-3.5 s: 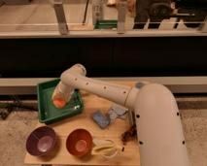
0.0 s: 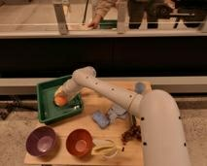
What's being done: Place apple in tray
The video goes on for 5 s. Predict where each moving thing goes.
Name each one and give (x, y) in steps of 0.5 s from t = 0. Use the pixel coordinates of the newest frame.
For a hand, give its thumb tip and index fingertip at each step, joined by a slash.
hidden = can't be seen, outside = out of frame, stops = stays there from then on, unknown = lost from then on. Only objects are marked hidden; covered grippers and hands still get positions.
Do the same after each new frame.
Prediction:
red-orange apple: (61, 100) (60, 108) (56, 112) (59, 110) stops
human hand: (94, 28)/(88, 26) (85, 28)/(79, 27) (86, 27)/(82, 25) (88, 27)/(83, 25) outside outside outside outside outside outside outside

